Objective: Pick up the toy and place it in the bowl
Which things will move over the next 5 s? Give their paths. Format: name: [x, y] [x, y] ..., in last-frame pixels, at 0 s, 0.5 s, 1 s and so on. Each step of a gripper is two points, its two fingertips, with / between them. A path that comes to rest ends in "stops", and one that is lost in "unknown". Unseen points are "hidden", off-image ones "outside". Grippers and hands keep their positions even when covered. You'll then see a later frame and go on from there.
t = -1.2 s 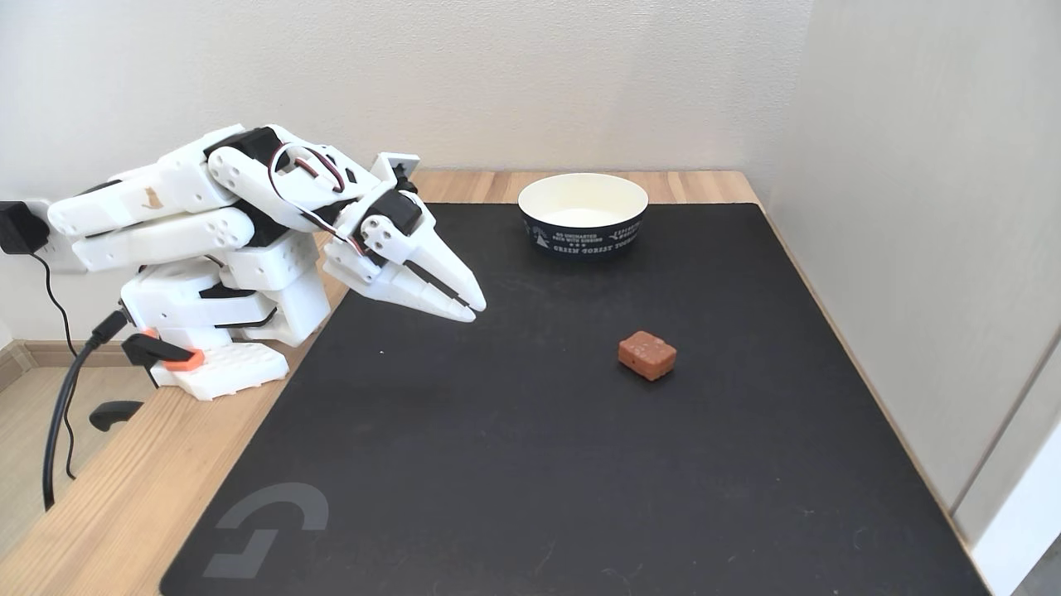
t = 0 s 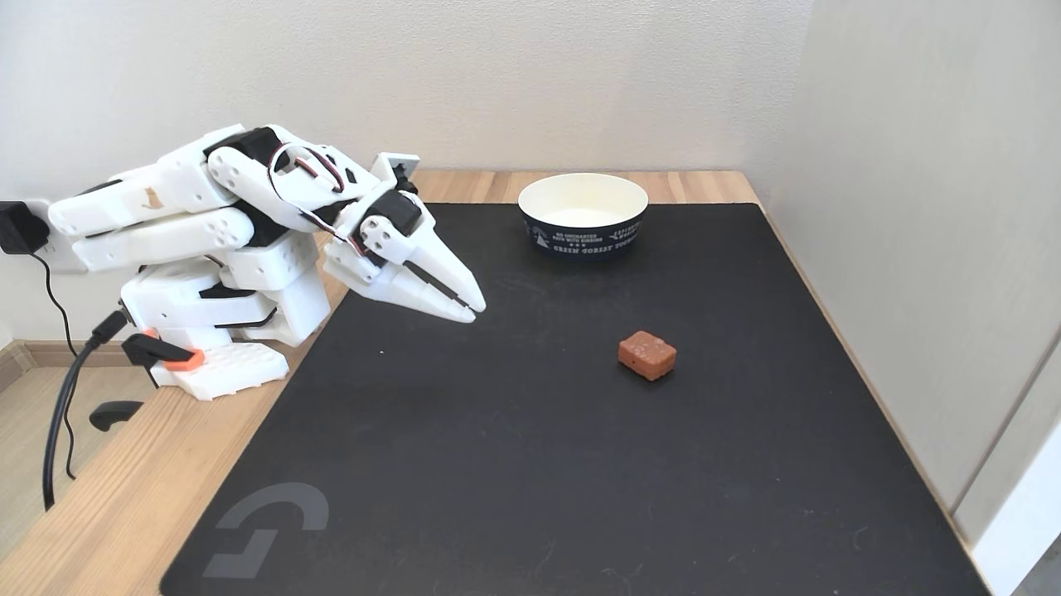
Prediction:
brown toy block: [647, 354] [647, 354] [647, 354] [647, 354] [647, 354] [647, 354] [647, 354] [650, 353] [644, 330] [624, 278] [605, 226]
gripper: [476, 315]/[476, 315] [476, 315]/[476, 315] [479, 317]/[508, 282] [471, 310]/[508, 267] [558, 290]/[626, 254] [592, 388]/[656, 371] [621, 408]/[661, 395] [615, 392]/[648, 378] [608, 389]/[615, 387] [669, 196]/[675, 190] [579, 197]/[583, 193]

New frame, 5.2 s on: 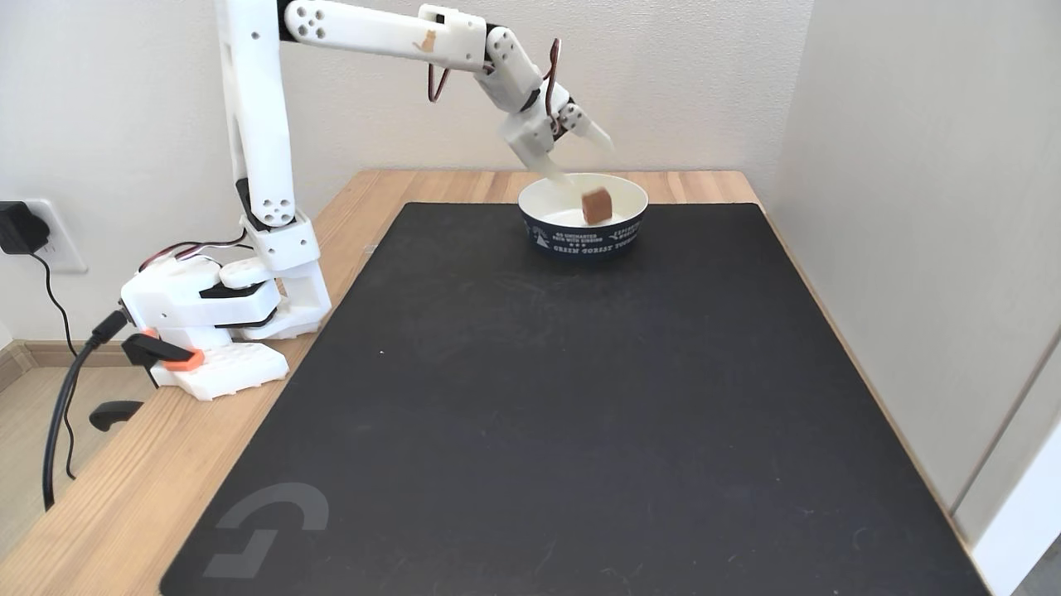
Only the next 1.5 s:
gripper: [582, 189]/[600, 174] [573, 191]/[574, 190] [503, 263]/[503, 263] [479, 309]/[479, 309]

